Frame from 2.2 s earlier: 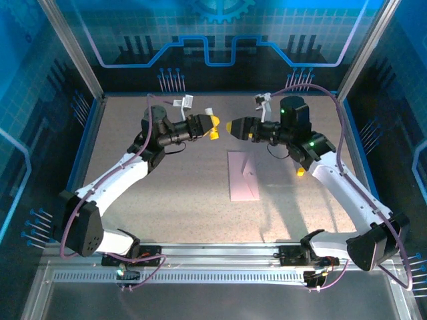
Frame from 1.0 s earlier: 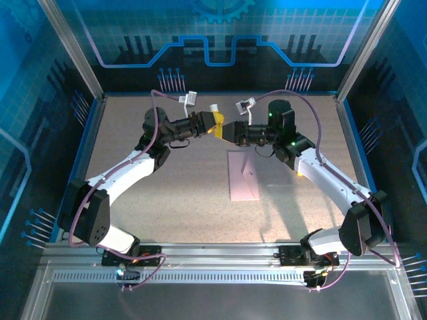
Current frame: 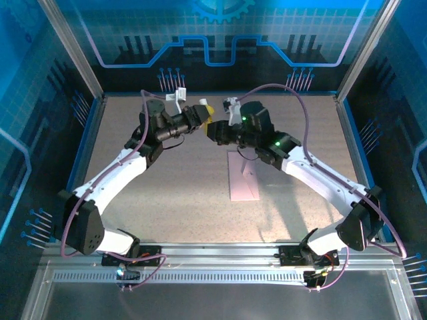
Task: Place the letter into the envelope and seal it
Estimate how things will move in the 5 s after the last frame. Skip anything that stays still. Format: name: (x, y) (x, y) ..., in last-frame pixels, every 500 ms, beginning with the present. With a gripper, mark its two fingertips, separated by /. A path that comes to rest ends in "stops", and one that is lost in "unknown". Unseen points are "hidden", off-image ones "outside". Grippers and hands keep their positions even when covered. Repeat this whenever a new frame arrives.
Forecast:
yellow glue stick: (206, 115) (197, 125) (209, 128) (211, 139) (209, 148) (211, 154) (210, 157) stops
robot's left gripper: (213, 114)/(215, 111) (202, 123)/(205, 120) (211, 125)/(215, 123) (218, 131)/(221, 131) (213, 145)/(216, 148) (218, 153)/(220, 157) (217, 156)/(219, 160) stops
robot's right gripper: (205, 129)/(208, 129) (199, 136)/(203, 134) (199, 142)/(212, 137) (240, 136)/(259, 136) (269, 148)/(289, 153) (284, 158)/(303, 165) (293, 166)/(308, 172) (295, 169)/(307, 173) (297, 170)/(305, 174) (296, 170)/(304, 173) (298, 170)/(302, 172)

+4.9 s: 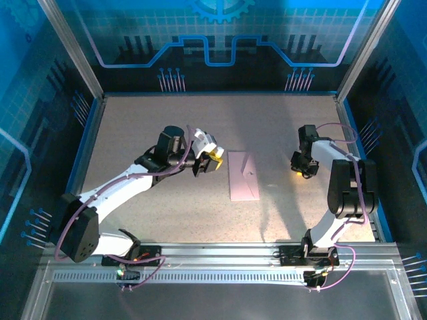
yellow glue stick: (213, 157) (213, 162) (214, 167) (215, 173) (216, 173) (216, 173) (216, 173) (216, 175) (216, 177) stops
yellow glue stick cap: (301, 171) (280, 167) (260, 163) (239, 159) (232, 162) (228, 164) (226, 166) (226, 167) (226, 169) (226, 171) (228, 173)
robot's left gripper: (220, 156)/(222, 161) (221, 161)/(223, 166) (220, 169)/(221, 174) (219, 174)/(220, 178) (221, 175)/(221, 180) (221, 175)/(222, 180) (221, 176)/(222, 180) (221, 178)/(221, 182) stops
robot's right gripper: (298, 170)/(302, 172) (295, 164)/(299, 166) (271, 148)/(274, 149) (240, 159)/(243, 160) (234, 162)/(236, 163) (229, 164)/(232, 165) (228, 166)/(231, 167) (227, 168)/(230, 169) (227, 170)/(230, 171) (229, 173)/(231, 173) (229, 175)/(232, 175)

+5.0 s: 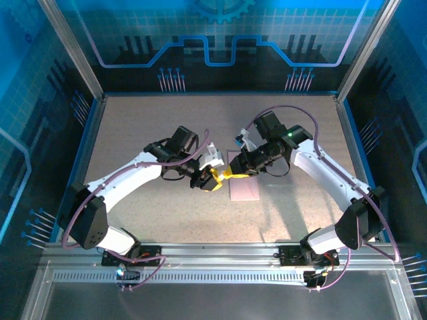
yellow glue stick: (216, 179) (217, 177) (216, 179) (214, 180) (213, 180) (212, 177) (211, 170) (204, 171) (199, 170) (200, 173) (200, 175)
yellow glue stick cap: (228, 173) (225, 171) (223, 173) (220, 174) (219, 174) (218, 171) (216, 164) (207, 163) (200, 161) (201, 164) (202, 165)
robot's left gripper: (221, 181)/(221, 185) (221, 180)/(222, 185) (220, 181)/(221, 186) (218, 182)/(220, 186) (216, 182)/(218, 186) (216, 181)/(218, 185) (217, 172)/(219, 176) (204, 171)/(209, 172) (196, 168)/(201, 168) (197, 173)/(203, 173) (196, 174)/(205, 174)
robot's right gripper: (229, 175)/(232, 175) (227, 172)/(230, 173) (225, 175)/(227, 175) (221, 176)/(223, 177) (218, 175)/(220, 176) (218, 174)/(221, 175) (220, 161)/(225, 163) (238, 145)/(244, 149) (241, 148)/(247, 152) (244, 151)/(250, 156) (245, 151)/(251, 155)

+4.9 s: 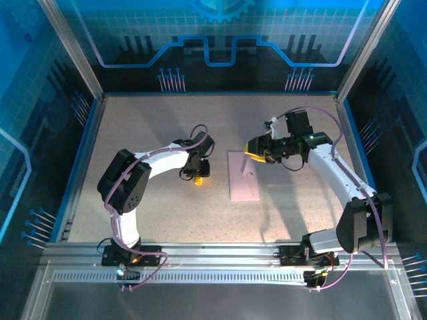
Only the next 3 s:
robot's left gripper: (196, 174)/(204, 174) (196, 169)/(206, 169) (180, 139)/(204, 140) (142, 148)/(168, 151) (137, 152)/(160, 153) (141, 151)/(163, 151) (141, 147)/(163, 148)
robot's right gripper: (245, 151)/(251, 156) (247, 152)/(254, 157) (252, 143)/(270, 150) (259, 141)/(279, 145) (266, 155)/(288, 151) (276, 156)/(298, 153) (276, 151)/(299, 149)

